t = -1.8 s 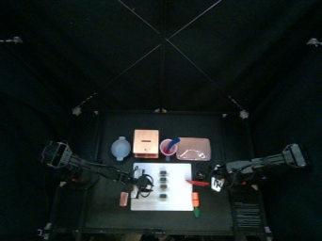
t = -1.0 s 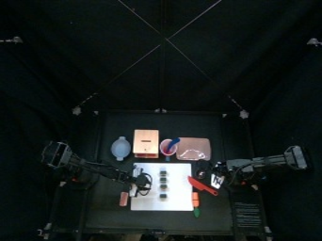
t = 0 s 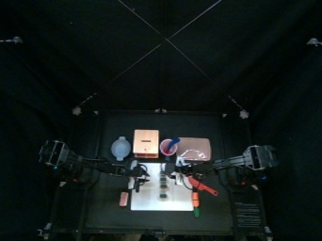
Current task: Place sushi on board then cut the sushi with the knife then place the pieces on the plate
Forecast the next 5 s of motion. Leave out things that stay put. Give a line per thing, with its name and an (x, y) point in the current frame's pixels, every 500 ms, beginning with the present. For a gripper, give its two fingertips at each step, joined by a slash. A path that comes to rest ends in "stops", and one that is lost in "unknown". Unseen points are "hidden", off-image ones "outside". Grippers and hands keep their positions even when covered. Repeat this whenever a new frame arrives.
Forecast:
dark green sushi piece: (163, 174) (163, 174) (163, 174) (167, 171) (173, 166) (183, 153) stops
robot's right gripper: (168, 178)/(168, 168) (162, 176)/(162, 167) (161, 177)/(162, 168) (162, 176)/(162, 170) (174, 170)/(175, 164) (182, 155)/(185, 150) (181, 154)/(185, 147) (178, 161)/(181, 153) (165, 183)/(165, 173) (162, 184)/(162, 174) (162, 183)/(162, 176)

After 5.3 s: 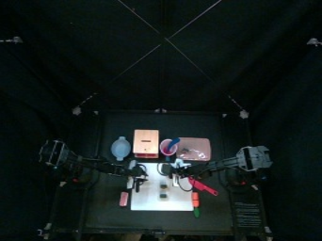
dark green sushi piece: (169, 174) (188, 156) (193, 149) stops
dark green sushi piece: (164, 187) (164, 187) (164, 187) (164, 187) (164, 187) (164, 187) (164, 187) (166, 182) (179, 170) (192, 159) (199, 153)
robot's right gripper: (167, 178)/(168, 172) (186, 161)/(188, 155) (189, 150)/(192, 146) (187, 151)/(191, 145) (172, 178)/(173, 169) (165, 190)/(165, 181) (163, 191)/(163, 182) (166, 186)/(166, 180) (188, 161)/(190, 156) (196, 155)/(199, 151) (192, 155)/(197, 148)

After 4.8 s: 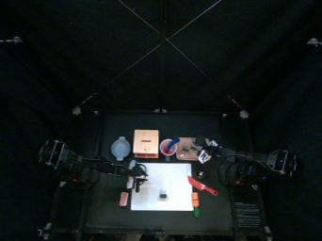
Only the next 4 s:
dark green sushi piece: (163, 197) (163, 197) (163, 197) (163, 197) (164, 192) (175, 178) (191, 154) (202, 142) (201, 144)
robot's right gripper: (194, 155)/(199, 149) (181, 167)/(183, 159) (166, 196)/(166, 186) (163, 202)/(162, 191) (161, 199)/(161, 192) (172, 183)/(173, 177) (188, 159)/(190, 153) (198, 145)/(202, 141) (197, 146)/(202, 140)

